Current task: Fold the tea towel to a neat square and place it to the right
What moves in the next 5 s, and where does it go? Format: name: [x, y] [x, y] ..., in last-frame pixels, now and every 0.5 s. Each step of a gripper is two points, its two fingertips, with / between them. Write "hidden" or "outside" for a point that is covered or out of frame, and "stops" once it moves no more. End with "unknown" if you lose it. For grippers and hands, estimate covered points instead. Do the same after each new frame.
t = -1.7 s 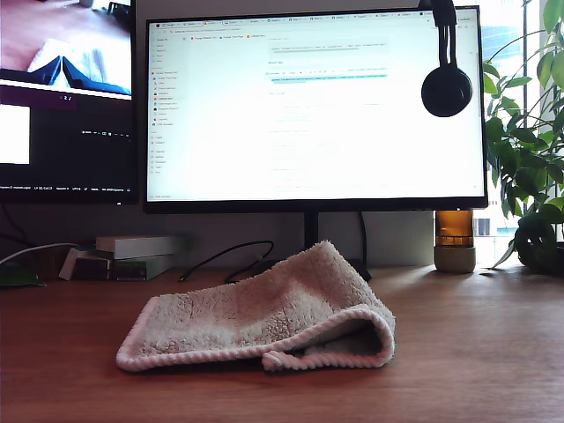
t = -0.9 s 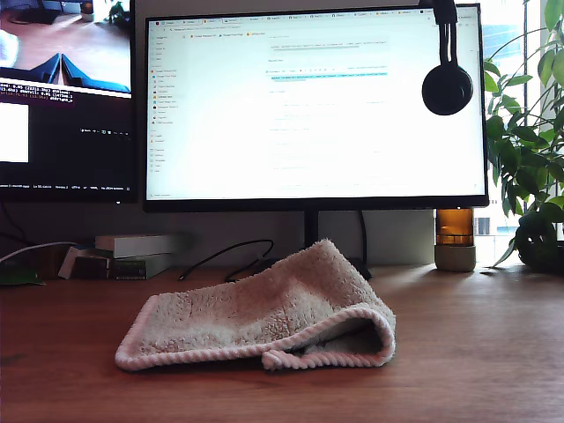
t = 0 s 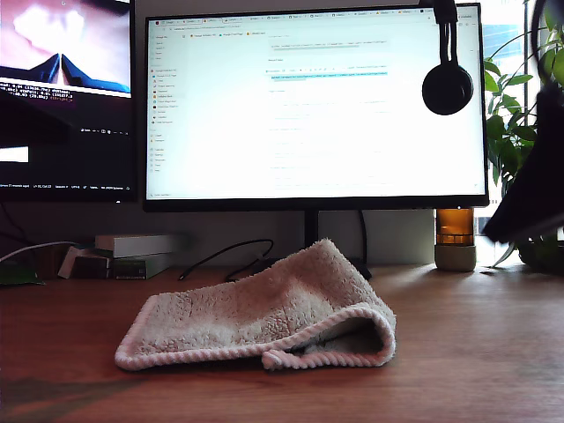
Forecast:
pink tea towel: [273, 317] [273, 317] [273, 317] [273, 317] [273, 317] [274, 315] [274, 310] [272, 302] [269, 295] [271, 286] [274, 276]
left gripper: [72, 141]/[74, 132] [100, 242]/[105, 220] [127, 344]/[137, 308] [152, 373]/[164, 333] [170, 371]/[178, 350] [172, 355]/[178, 344] [182, 323]/[187, 317] [208, 273]/[214, 268] [235, 223]/[241, 219] [232, 205]/[238, 200] [221, 194]/[227, 190]
right gripper: [486, 234]/[493, 241] [458, 240]/[465, 247] [430, 245]/[437, 252] [425, 243]/[431, 251] [425, 242]/[431, 250] [411, 246]/[428, 252] [404, 265]/[420, 266] [413, 305]/[404, 298] [422, 345]/[388, 329] [420, 329]/[392, 315] [415, 299]/[402, 289]

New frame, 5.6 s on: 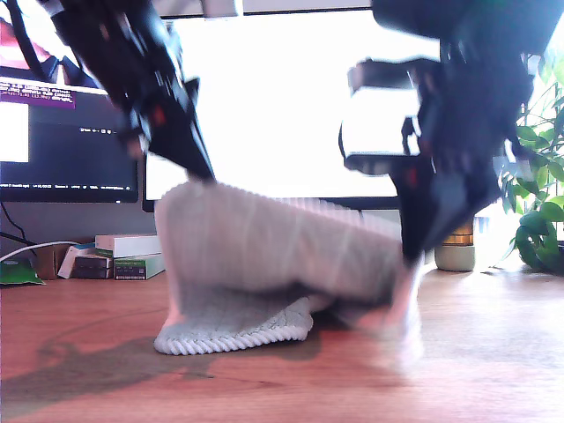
pink tea towel: [278, 264] [319, 237] [362, 217] [390, 217] [364, 209] [383, 212] [397, 213] stops
left gripper: [208, 181]/[214, 177] [176, 103]/[181, 100] [158, 42]/[163, 39] [188, 54]/[194, 50] [192, 78]/[197, 73] [226, 115]/[232, 106] [284, 176]/[293, 160] [333, 182]/[340, 164] [335, 204]/[340, 192] [333, 223]/[336, 216] [323, 229]/[329, 221]
right gripper: [410, 263]/[414, 258] [428, 160]/[434, 157] [442, 73]/[448, 72] [423, 45]/[430, 42] [393, 16]/[400, 13] [421, 34]/[430, 31] [440, 63]/[449, 61] stops

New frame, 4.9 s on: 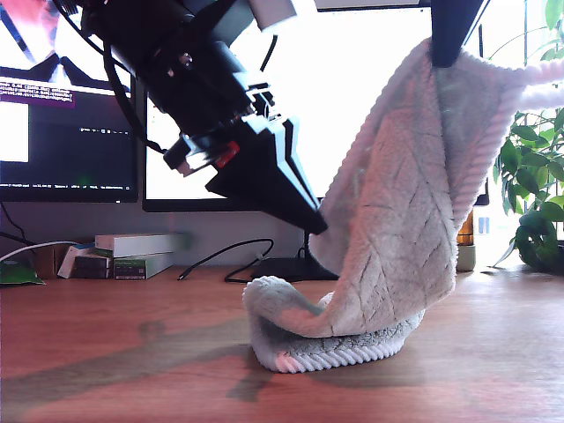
pink tea towel: [395, 214] [395, 214] [397, 214] [388, 216] [249, 216] [229, 198] [194, 171] [164, 197] [161, 191] [165, 173] [166, 159]
left gripper: [320, 232]/[325, 226] [337, 218]/[343, 204] [334, 263]/[339, 256] [294, 248]/[300, 241] [195, 127]/[201, 123] [175, 100]/[181, 96] [144, 53]/[150, 50] [141, 78]/[147, 73] [144, 64]/[150, 58] [146, 34]/[152, 29] [148, 9]/[154, 4]
right gripper: [441, 67]/[449, 64] [441, 67]/[449, 64] [438, 67]/[447, 64] [427, 70]/[435, 67] [362, 123]/[368, 119] [343, 95]/[348, 92] [370, 52]/[375, 49] [327, 51]/[332, 48] [287, 70]/[295, 69] [253, 91]/[264, 92] [221, 107]/[237, 108]

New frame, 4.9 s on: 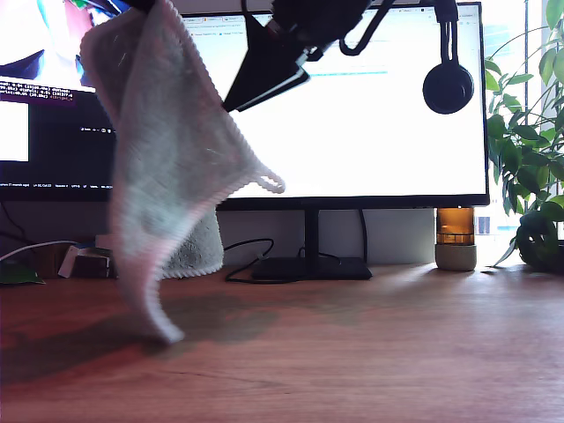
pink tea towel: [167, 159] [160, 159] [147, 150] [143, 148] [191, 162] [235, 182] [246, 202] [249, 228] [243, 262] [235, 294] [237, 313]
left gripper: [147, 11]/[153, 5] [151, 3]/[156, 1] outside outside [167, 61]/[173, 56] [166, 79]/[172, 74] [165, 114]/[171, 110] [158, 156]/[164, 151] [144, 202]/[152, 199] [116, 261]/[124, 256] [85, 297]/[91, 287]
right gripper: [226, 108]/[239, 110] [201, 100]/[231, 100] [197, 129]/[222, 126] [210, 159]/[222, 157] [274, 144]/[280, 141] [328, 134]/[334, 131] [343, 152]/[349, 149] [358, 191]/[365, 187] [376, 249]/[382, 245] [417, 315]/[424, 308] [421, 321]/[428, 311]

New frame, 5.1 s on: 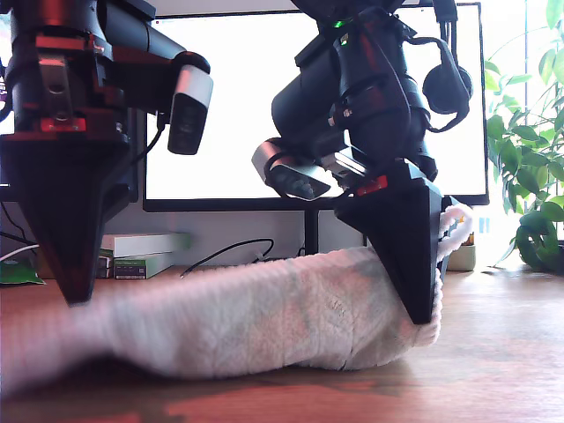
pink tea towel: [238, 317] [243, 338] [247, 355] stops
left gripper: [78, 304]/[85, 293] [64, 305]/[70, 294] [59, 301]/[65, 292] [96, 265]/[101, 259] [148, 154]/[154, 150] [116, 204]/[122, 199] [100, 311]/[107, 306] [81, 366]/[89, 358] [59, 377]/[69, 370] [61, 368]/[71, 361] [75, 333]/[85, 326]
right gripper: [421, 323]/[428, 312] [400, 322]/[421, 315] [381, 302]/[412, 300] [358, 223]/[380, 228] [299, 209]/[305, 205] [337, 234]/[343, 232] [321, 291]/[328, 290] [324, 326]/[331, 327] [327, 344]/[335, 345] [335, 336]/[343, 338] [326, 322]/[334, 324]

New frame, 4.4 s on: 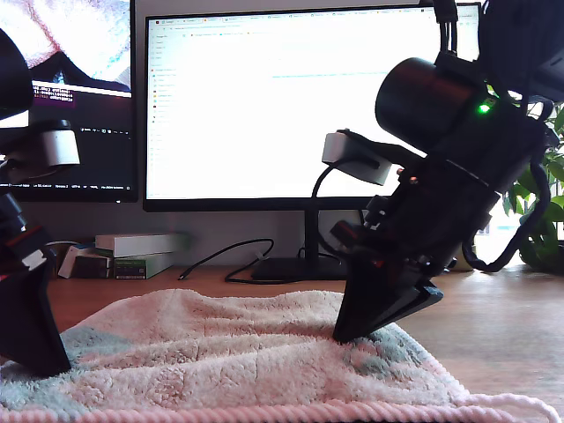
pink tea towel: [244, 357] [244, 357] [244, 357] [244, 357] [244, 357] [244, 357] [244, 357] [244, 357] [245, 354] [242, 346] [240, 337]
left gripper: [58, 375]/[69, 368] [73, 340]/[82, 333] [87, 305]/[95, 298] outside outside outside outside [2, 421]/[24, 398] [13, 411]/[26, 387] [33, 350]/[45, 332] [53, 289]/[63, 276]
right gripper: [337, 339]/[345, 341] [328, 324]/[335, 327] [319, 310]/[326, 312] [345, 260]/[353, 263] [380, 201]/[388, 206] [415, 142]/[424, 148] [443, 118]/[451, 124] [452, 130]/[464, 139] [456, 165]/[469, 174] [388, 234]/[401, 243] [320, 304]/[332, 311]

